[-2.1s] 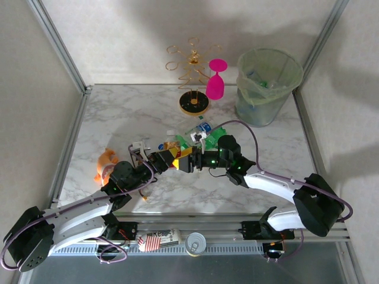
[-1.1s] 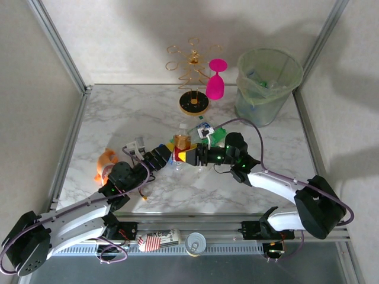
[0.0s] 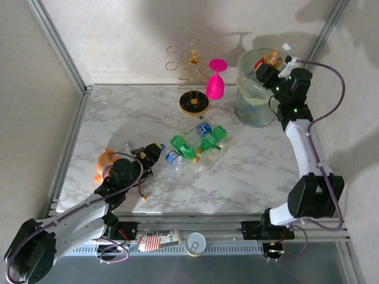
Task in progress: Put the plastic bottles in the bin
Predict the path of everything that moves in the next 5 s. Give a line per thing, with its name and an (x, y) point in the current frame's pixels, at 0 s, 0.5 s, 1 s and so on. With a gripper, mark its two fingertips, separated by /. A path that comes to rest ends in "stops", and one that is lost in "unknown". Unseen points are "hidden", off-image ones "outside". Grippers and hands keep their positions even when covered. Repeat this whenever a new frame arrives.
amber bottle with red label: (268, 62) (264, 66) hidden hidden (274, 84) stops
clear bottle with blue cap: (174, 159) (174, 159) (174, 159) (174, 159) (174, 159) (174, 159) (173, 159) (171, 157) (168, 151) (171, 145) (173, 146)
robot's left gripper: (149, 153)/(158, 145) (149, 157)/(159, 149) (150, 159)/(161, 151) (153, 155)/(165, 147) (159, 159)/(173, 148) (158, 159)/(173, 147) (161, 159)/(173, 150) (162, 158)/(171, 151) (162, 149)/(170, 142) (168, 142)/(174, 135) (171, 145)/(177, 137)
robot's right gripper: (260, 66)/(268, 70) (260, 63)/(269, 69) (261, 59)/(277, 71) (253, 68)/(272, 77) (222, 115)/(240, 119) (212, 135)/(230, 138) (216, 137)/(233, 140) (211, 142)/(228, 144) (208, 143)/(222, 143) (184, 157)/(196, 153) (175, 157)/(185, 153)

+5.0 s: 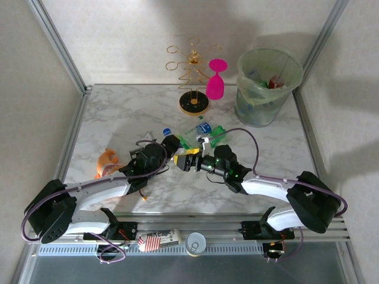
clear bottle with blue cap: (173, 146) (171, 148) (172, 147) (190, 130) (220, 102) hidden hidden hidden (271, 83) stops
robot's left gripper: (171, 145)/(177, 138) (169, 147)/(174, 139) (169, 148)/(176, 137) (162, 143)/(170, 130) (146, 145)/(154, 132) (149, 150)/(158, 138) (151, 152)/(161, 141) (152, 153)/(162, 141) (157, 153)/(168, 141) (168, 152)/(181, 140) (170, 152)/(182, 140)
robot's right gripper: (175, 157)/(185, 152) (173, 158)/(180, 155) (174, 156)/(180, 154) (182, 151)/(188, 149) (215, 115)/(224, 115) (255, 71)/(265, 74) (263, 70)/(275, 77) (268, 61)/(286, 71) (231, 94)/(250, 96) (209, 130)/(228, 129) (214, 136)/(232, 137)

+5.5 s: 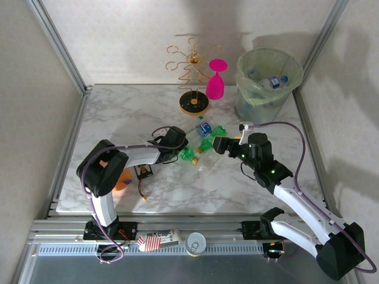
green bottle with yellow cap: (184, 151) (181, 154) (179, 148) (175, 146) (176, 145) (188, 135) (239, 91) (256, 83) (273, 75) (280, 82) hidden
robot's left gripper: (172, 150)/(182, 141) (169, 152)/(178, 144) (170, 142)/(177, 134) (167, 141)/(175, 135) (167, 141)/(175, 134) (154, 139)/(166, 128) (153, 150)/(164, 138) (160, 156)/(171, 145) (159, 157)/(171, 146) (160, 157)/(171, 146) (163, 158)/(175, 148)
robot's right gripper: (216, 138)/(234, 138) (206, 144)/(221, 142) (184, 156)/(199, 151) (172, 152)/(186, 147) (171, 153)/(179, 150) (184, 144)/(194, 141) (230, 100)/(243, 101) (264, 62)/(277, 66) (271, 74)/(284, 79) (272, 68)/(292, 77) (259, 75)/(280, 82)

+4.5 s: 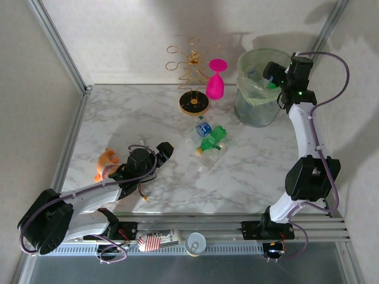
clear bottle with green neck band: (211, 158) (211, 158) (211, 158) (211, 158) (211, 158) (212, 159) (213, 151) (207, 146) (206, 144) (205, 141) (213, 127)
robot's left gripper: (160, 157)/(171, 146) (163, 158)/(175, 148) (176, 154)/(191, 147) (191, 157)/(209, 156) (202, 163)/(218, 167) (205, 165)/(216, 168) (205, 157)/(217, 160) (200, 150)/(212, 154) (199, 149)/(210, 153) (197, 149)/(211, 154) (184, 147)/(202, 151)
robot's right gripper: (271, 68)/(292, 77) (260, 74)/(281, 81) (223, 124)/(240, 128) (234, 137)/(251, 145) (236, 136)/(253, 144) (236, 136)/(253, 143) (229, 130)/(244, 136) (212, 133)/(222, 136) (201, 140)/(210, 143) (202, 139)/(208, 141) (207, 128)/(215, 129)

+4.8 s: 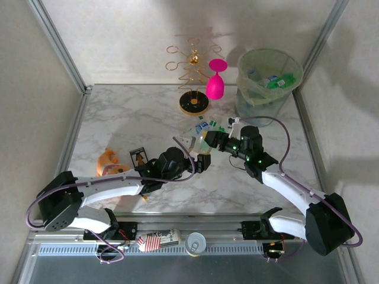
clear bottle with green neck band: (206, 138) (223, 110) (241, 92) (259, 74) (264, 68) stops
robot's left gripper: (192, 149)/(209, 154) (167, 143)/(186, 141) (154, 149)/(172, 143) (147, 152)/(164, 145) (142, 153)/(158, 145) (140, 153)/(156, 144) (137, 151)/(152, 141) (141, 149)/(155, 139) (137, 151)/(151, 141) (135, 153)/(148, 142) (135, 153)/(148, 143)
robot's right gripper: (204, 134)/(211, 136) (219, 109)/(229, 110) (265, 70)/(276, 74) (266, 59)/(275, 66) (260, 60)/(273, 69) (261, 54)/(279, 65) (235, 90)/(255, 96) (219, 135)/(237, 140) (208, 141)/(225, 146) (204, 138)/(221, 143) (208, 139)/(223, 144)

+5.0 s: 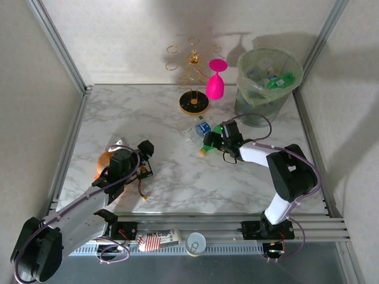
green bottle with yellow cap: (213, 139) (217, 136) (219, 131) (226, 126) (236, 113) (266, 68) (273, 61) (268, 71) (264, 82) (267, 82) (267, 82)
robot's left gripper: (135, 153)/(148, 143) (135, 153)/(149, 143) (135, 153)/(149, 143) (136, 155)/(149, 144) (144, 153)/(156, 142) (159, 149)/(173, 141) (162, 152)/(176, 145) (154, 149)/(169, 143) (159, 134)/(178, 133) (178, 126)/(195, 129) (186, 131)/(201, 134)
robot's right gripper: (208, 139)/(223, 144) (210, 135)/(225, 141) (210, 135)/(222, 139) (215, 140)/(225, 143) (226, 119)/(236, 121) (259, 70)/(271, 74) (264, 64)/(275, 69) (261, 62)/(280, 72) (249, 76)/(271, 82) (229, 127)/(246, 133) (230, 134)/(245, 142)

